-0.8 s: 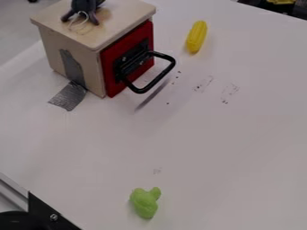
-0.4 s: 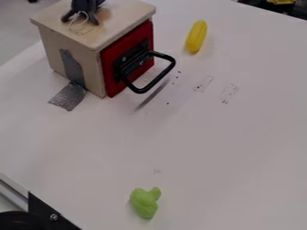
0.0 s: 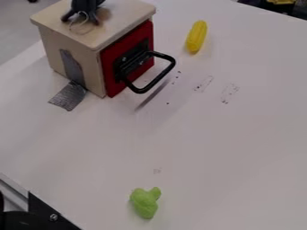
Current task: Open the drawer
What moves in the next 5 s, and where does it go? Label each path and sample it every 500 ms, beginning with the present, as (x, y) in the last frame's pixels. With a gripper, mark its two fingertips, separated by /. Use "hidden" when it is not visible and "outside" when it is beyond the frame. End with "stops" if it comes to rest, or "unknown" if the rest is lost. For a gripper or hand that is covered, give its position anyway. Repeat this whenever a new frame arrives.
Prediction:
black robot gripper: outside outside (157, 58)/(184, 71) (158, 68)/(185, 81) (160, 78)/(186, 92) (159, 78)/(185, 94) (159, 79)/(184, 95) (158, 80)/(183, 96) (153, 72)/(178, 89) (144, 76)/(170, 92) (141, 91)/(162, 103)

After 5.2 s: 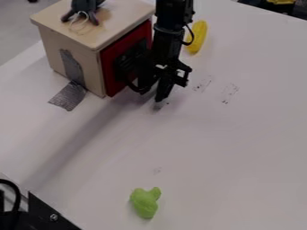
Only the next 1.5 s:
red-fronted wooden drawer: (108, 51) (123, 56) (137, 60) (150, 64)
black robot gripper: (142, 93)/(158, 101) (163, 96)/(172, 100) (183, 99)/(191, 104) (197, 104)/(205, 109)

